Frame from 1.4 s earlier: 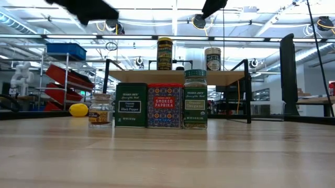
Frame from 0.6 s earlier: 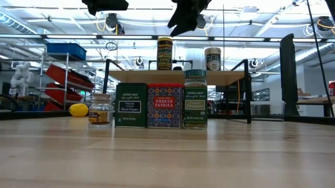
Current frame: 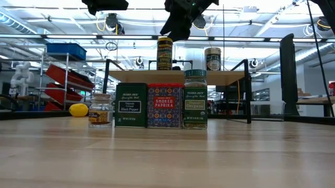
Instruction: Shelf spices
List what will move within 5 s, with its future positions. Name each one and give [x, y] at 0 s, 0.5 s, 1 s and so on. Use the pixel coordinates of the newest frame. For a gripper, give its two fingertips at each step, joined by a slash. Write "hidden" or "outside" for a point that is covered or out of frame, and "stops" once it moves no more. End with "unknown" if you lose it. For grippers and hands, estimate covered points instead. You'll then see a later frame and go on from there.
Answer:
yellow-lidded onion seasoning jar: [165, 55] [174, 40] [183, 24] [197, 15] [230, 29] [230, 77] [226, 93] [223, 95] [222, 97] stops
robot's left gripper: [128, 8]/[129, 5] [128, 8]/[128, 5] [128, 8]/[128, 6] [126, 12]/[127, 10] [127, 12]/[127, 9] [128, 8]/[128, 6] [128, 8]/[128, 6] [128, 8]/[128, 6] [128, 8]/[128, 6] outside outside
robot's right gripper: [162, 35]/[164, 44] [159, 41]/[161, 49] [165, 34]/[166, 41] outside [220, 11]/[215, 23] [219, 64]/[216, 72] [216, 74]/[214, 80] [215, 74]/[214, 81] [210, 66]/[209, 78] [208, 10]/[212, 17] [210, 20]/[213, 26]

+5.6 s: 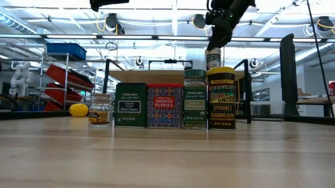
white-lidded furikake jar: [213, 61] [215, 55] [217, 50] [240, 33] [257, 41] [262, 81] [259, 97] stops
robot's left gripper: [130, 0]/outside [130, 0]/outside [130, 0]/outside [130, 1]/outside [130, 1]/outside outside [130, 0]/outside outside [129, 3]/outside [121, 6]/[121, 1] [95, 39]/[94, 35]
robot's right gripper: [208, 50]/[211, 54] [207, 56]/[209, 60] [210, 44]/[212, 50] outside/[230, 16] [247, 20]/[245, 34] [250, 65]/[249, 73] [247, 79]/[247, 84] [243, 74]/[244, 81] [264, 71]/[258, 76] [265, 69]/[258, 73] [275, 30]/[265, 45]

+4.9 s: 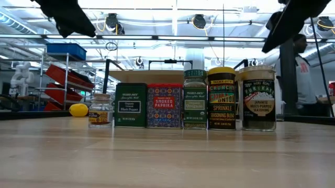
small corked glass saffron jar: [100, 111] [100, 111] [100, 111] [100, 111] [101, 110] [101, 110] [91, 115] [99, 116] [108, 117] [111, 117] [114, 116]
robot's left gripper: [96, 35]/[95, 31] [97, 72]/[96, 70] [100, 86]/[102, 82] [96, 86]/[102, 82] [95, 83]/[99, 80] [100, 93]/[102, 94] [94, 98]/[92, 99] [95, 94]/[98, 89] [102, 113]/[108, 111] [102, 120]/[108, 121] [109, 116]/[113, 118]
robot's right gripper: [275, 38]/[264, 51] [272, 6]/[261, 28] [259, 5]/[248, 23] [258, 9]/[247, 25] [256, 11]/[246, 25] [254, 12]/[245, 25] stops

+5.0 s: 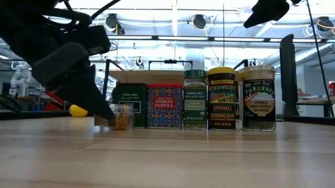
small corked glass saffron jar: [114, 116] [114, 116] [117, 107] [105, 57] [101, 3] [115, 4] [125, 20] [129, 21] stops
robot's left gripper: [109, 116]/[113, 118] [108, 122]/[111, 126] [111, 127]/[113, 131] [100, 72]/[91, 61] [105, 6]/outside [117, 9]/[105, 7] [125, 27]/[112, 28] [131, 27]/[117, 28] [130, 27]/[117, 28] [130, 27]/[117, 28] [133, 26]/[120, 28]
robot's right gripper: [254, 12]/[245, 25] [254, 12]/[245, 25] [254, 12]/[245, 25] [251, 6]/[243, 22] outside/[200, 6] outside/[163, 13] outside/[145, 26] [130, 5]/[129, 32] [127, 7]/[126, 33] [127, 10]/[126, 30] [127, 12]/[127, 27]

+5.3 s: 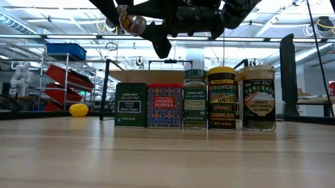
small corked glass saffron jar: [131, 21] [131, 16] [131, 11] [133, 6] [135, 1] hidden [136, 1] [137, 0] hidden hidden hidden
robot's left gripper: [136, 24]/[122, 26] [135, 6]/[123, 9] outside outside outside outside outside outside outside outside outside
robot's right gripper: [128, 11]/[127, 26] [128, 10]/[127, 25] outside/[130, 15] outside/[130, 2] outside outside outside outside outside outside outside

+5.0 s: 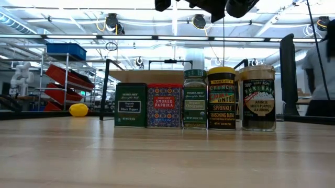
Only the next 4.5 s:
robot's left gripper: outside outside outside outside outside outside outside outside [207, 13]/[209, 8] [208, 11]/[209, 7]
robot's right gripper: outside outside outside outside outside outside outside/[224, 7] outside/[226, 13] [219, 12]/[219, 21] [207, 15]/[207, 25]

